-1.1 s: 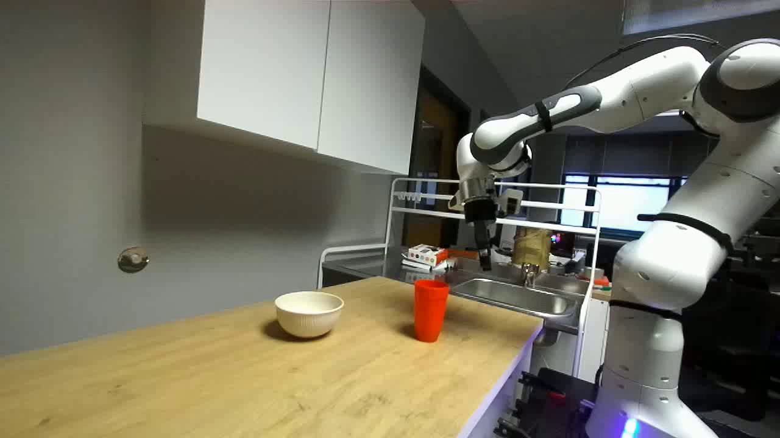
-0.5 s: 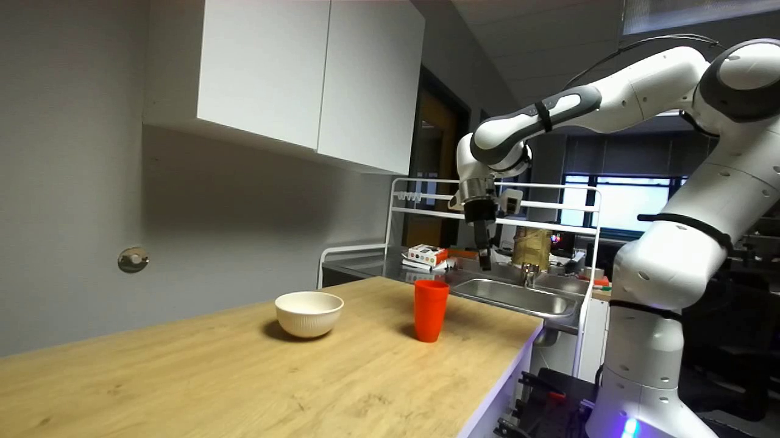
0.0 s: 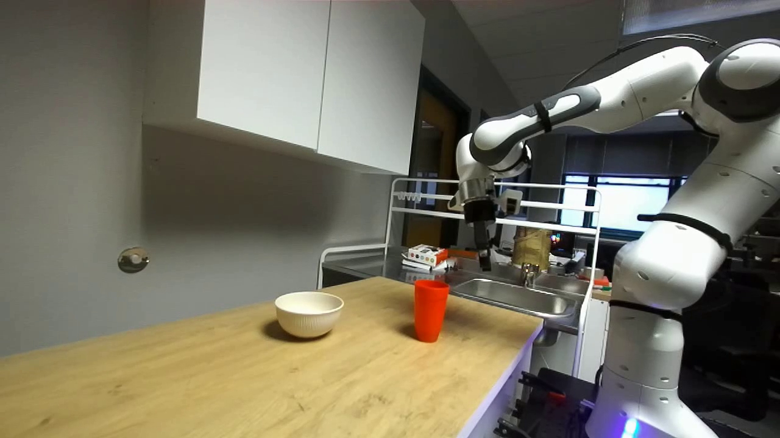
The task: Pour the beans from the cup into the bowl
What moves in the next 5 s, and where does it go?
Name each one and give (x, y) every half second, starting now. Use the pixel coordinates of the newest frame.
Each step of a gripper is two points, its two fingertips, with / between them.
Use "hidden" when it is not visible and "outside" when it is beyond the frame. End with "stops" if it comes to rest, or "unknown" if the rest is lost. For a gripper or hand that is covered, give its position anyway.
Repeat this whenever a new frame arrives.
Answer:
red plastic cup: (430, 310) (430, 310) (430, 310) (430, 310) (429, 309) (428, 308) (421, 302) (401, 280) (371, 245) (346, 246) (330, 263)
gripper: (487, 271)/(485, 267) (477, 272)/(472, 270) (459, 277)/(447, 278) (450, 287)/(434, 289) (444, 299)/(433, 301) (437, 301)/(436, 302) (434, 300)/(433, 300) (412, 274)/(411, 274) (383, 237)/(382, 237) (359, 235)/(358, 236) (342, 251)/(341, 252)

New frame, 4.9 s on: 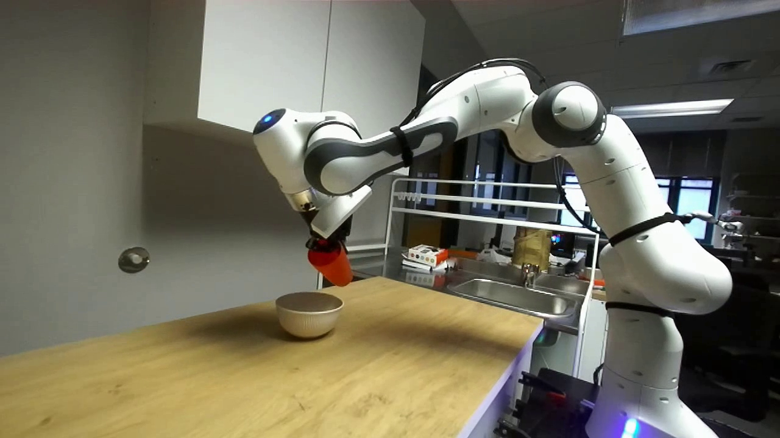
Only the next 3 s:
red plastic cup: (330, 263) (326, 262) (335, 261) (343, 251) (350, 241) (353, 233) (352, 225)
gripper: (343, 250)/(342, 251) (336, 247)/(335, 248) (341, 242)/(340, 244) (350, 239)/(349, 241) (351, 229)/(351, 230) (354, 219)/(354, 220) (353, 208)/(353, 210)

